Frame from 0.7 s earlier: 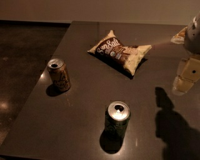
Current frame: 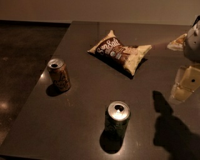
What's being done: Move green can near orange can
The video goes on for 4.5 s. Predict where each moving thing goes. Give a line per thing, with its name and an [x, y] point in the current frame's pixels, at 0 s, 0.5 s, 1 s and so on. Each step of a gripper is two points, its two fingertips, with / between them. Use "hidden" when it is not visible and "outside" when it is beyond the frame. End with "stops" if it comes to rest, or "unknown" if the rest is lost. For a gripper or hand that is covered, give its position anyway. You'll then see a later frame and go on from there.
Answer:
green soda can: [117, 121] [117, 121] [117, 121] [117, 121] [116, 118] [110, 111] [98, 98] [85, 87] [77, 84] [74, 82]
robot gripper: [168, 47]/[174, 102] [149, 62]/[158, 123] [130, 78]/[141, 145] [116, 87]/[122, 150] [108, 95]/[111, 138] [101, 96]/[101, 123] [89, 83]/[88, 106] [76, 73]/[74, 93] [68, 71]/[65, 89] [65, 70]/[62, 88]

